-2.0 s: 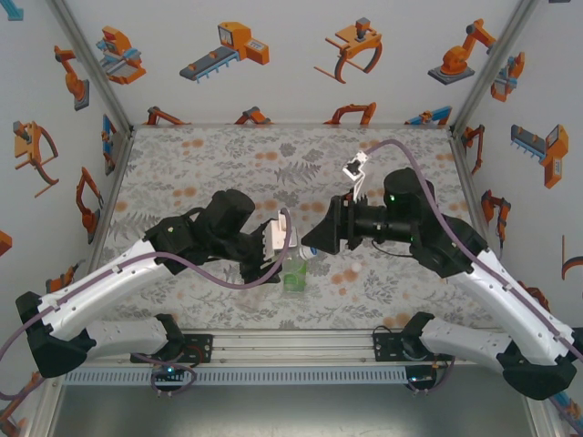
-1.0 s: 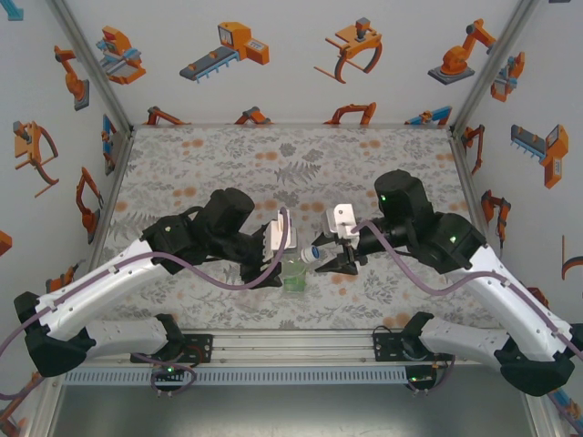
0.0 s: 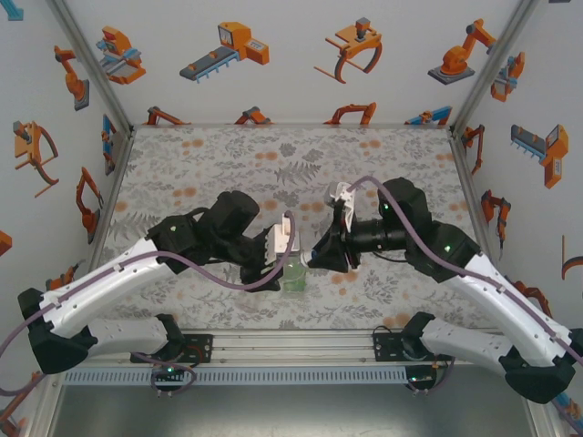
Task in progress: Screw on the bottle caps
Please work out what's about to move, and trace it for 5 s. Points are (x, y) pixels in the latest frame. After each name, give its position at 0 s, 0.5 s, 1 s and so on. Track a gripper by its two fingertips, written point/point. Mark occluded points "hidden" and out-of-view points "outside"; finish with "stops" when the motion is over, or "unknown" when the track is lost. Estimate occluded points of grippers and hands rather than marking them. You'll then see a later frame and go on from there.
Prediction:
clear unlabelled bottle: (280, 270) (274, 273) (282, 268) (283, 267) (283, 269) (282, 272) (279, 265) (281, 257) (281, 258) stops
blue and white cap: (308, 259) (304, 264) (313, 255) (316, 254) (315, 254) (312, 258) (308, 249) (315, 240) (315, 241) stops
robot's left gripper: (292, 260)/(292, 282) (286, 263)/(287, 284) (296, 256)/(297, 278) (298, 254)/(298, 277) (298, 256)/(298, 278) (297, 258)/(296, 281) (293, 254)/(294, 277) (298, 242)/(301, 265) (298, 244)/(301, 266) (298, 246)/(300, 268) (298, 248)/(299, 271)
robot's right gripper: (304, 248)/(307, 238) (307, 243)/(313, 250) (306, 226)/(319, 236) (316, 221)/(330, 213) (314, 260)/(313, 233) (310, 258)/(308, 244) (303, 238)/(306, 228) (321, 216)/(329, 222) (324, 209)/(337, 215) (334, 215)/(345, 200) (323, 235)/(329, 213)

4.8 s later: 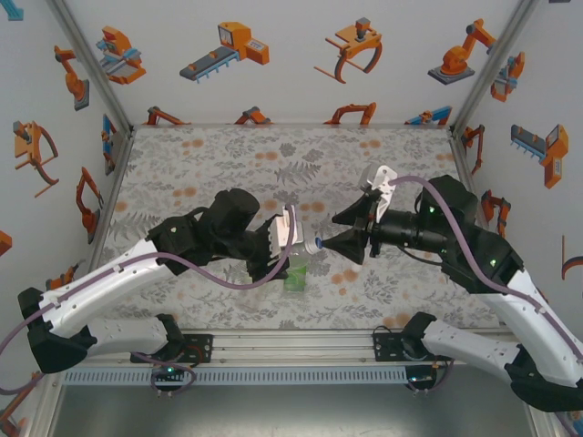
clear unlabelled bottle: (281, 261) (281, 262) (281, 264) (282, 270) (282, 274) (282, 275) (281, 272) (280, 269) (279, 264) (280, 264) (281, 270)
blue and white cap: (313, 245) (313, 246) (314, 248) (313, 255) (313, 259) (313, 261) (312, 258) (310, 254) (311, 249) (312, 249) (312, 256)
robot's left gripper: (297, 247)/(299, 269) (297, 248)/(299, 271) (298, 250)/(299, 272) (297, 257)/(297, 280) (297, 262)/(296, 284) (297, 263)/(296, 286) (297, 263)/(295, 285) (296, 259)/(295, 281) (295, 249)/(297, 272) (297, 251)/(298, 273) (296, 255)/(295, 279)
robot's right gripper: (322, 228)/(330, 207) (323, 241)/(327, 217) (324, 247)/(326, 224) (316, 258)/(315, 236) (313, 261)/(311, 241) (310, 263)/(308, 246) (309, 262)/(307, 246) (307, 250)/(308, 238) (319, 226)/(326, 232) (318, 215)/(329, 218) (312, 255)/(312, 234)

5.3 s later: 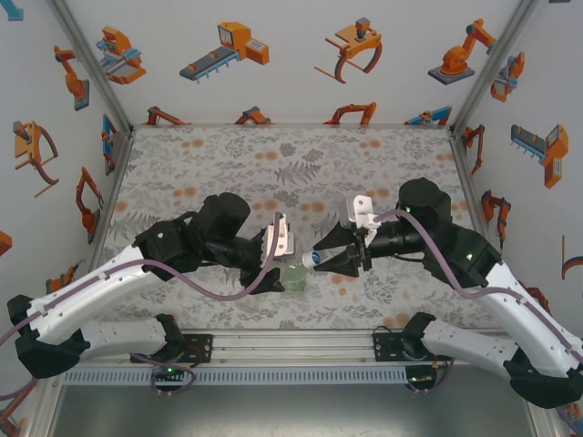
clear unlabelled bottle: (281, 273) (281, 273) (281, 272) (276, 262) (275, 258) (276, 258) (297, 235) (322, 200) (332, 178) stops
blue and white cap: (312, 259) (312, 259) (311, 259) (309, 248) (310, 244) (311, 242) (322, 219) (333, 183) (335, 161) stops
robot's left gripper: (295, 259)/(294, 283) (295, 260)/(294, 283) (295, 260)/(294, 283) (290, 246)/(293, 268) (288, 243)/(293, 266) (289, 241)/(294, 263) (270, 226)/(283, 262) (238, 220)/(263, 247) (226, 235)/(253, 246) stops
robot's right gripper: (312, 260)/(311, 241) (309, 262)/(307, 243) (308, 255)/(307, 241) (314, 225)/(321, 228) (314, 224)/(322, 234) (317, 224)/(322, 232) (325, 203)/(333, 209) (335, 175)/(346, 177) (329, 151)/(339, 150) (330, 147)/(340, 145) (328, 147)/(342, 146)

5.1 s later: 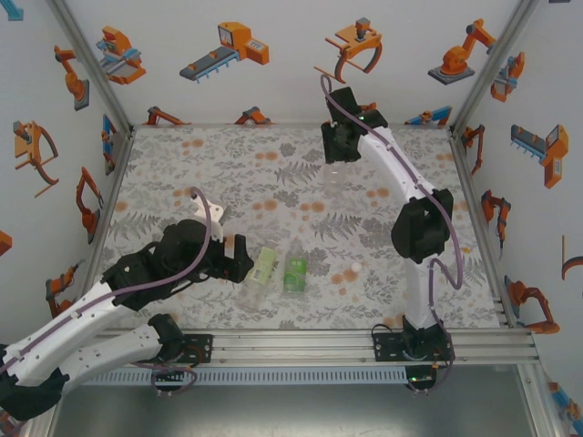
bottle with pale yellow label: (258, 278) (258, 278) (258, 278) (258, 278) (258, 277) (255, 265) (246, 244) (242, 231) stops
robot's left gripper: (226, 236)/(253, 246) (241, 246)/(267, 255) (251, 257)/(277, 265) (252, 269)/(275, 276) (256, 273)/(274, 279) (256, 263)/(273, 269) (246, 240)/(264, 246) (235, 228)/(251, 234) stops
robot's right gripper: (329, 146)/(342, 145) (343, 145)/(358, 143) (356, 181)/(372, 181) (360, 192)/(376, 192) (361, 193)/(376, 193) (358, 202)/(373, 203) (353, 211)/(368, 211) (346, 231)/(360, 231) (348, 247)/(362, 248) stops

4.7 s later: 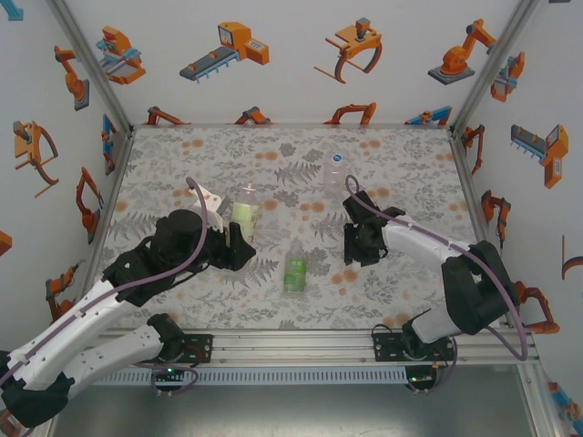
robot's right gripper: (347, 249)/(360, 250) (348, 250)/(361, 251) (349, 254)/(362, 255) (348, 247)/(361, 248) (348, 248)/(361, 250) (349, 253)/(361, 254) (343, 253)/(348, 254) (349, 252)/(357, 257) (348, 251)/(359, 256) (342, 251)/(354, 254) (345, 250)/(357, 251)

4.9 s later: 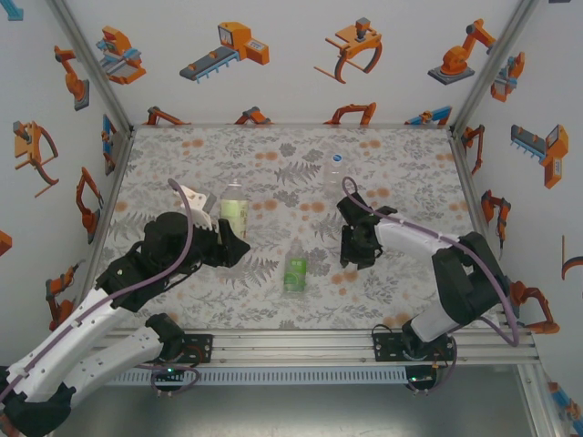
white cap: (350, 267) (350, 266) (350, 266) (350, 267) (350, 266) (350, 265) (350, 265) (349, 265) (349, 266) (348, 270) (345, 279)
robot's right gripper: (345, 252)/(358, 253) (343, 248)/(356, 250) (343, 250)/(356, 251) (345, 256)/(357, 258) (342, 245)/(355, 247) (343, 248)/(356, 249) (343, 251)/(355, 252) (339, 250)/(346, 252) (348, 249)/(355, 254) (346, 251)/(355, 255) (347, 260)/(358, 262)

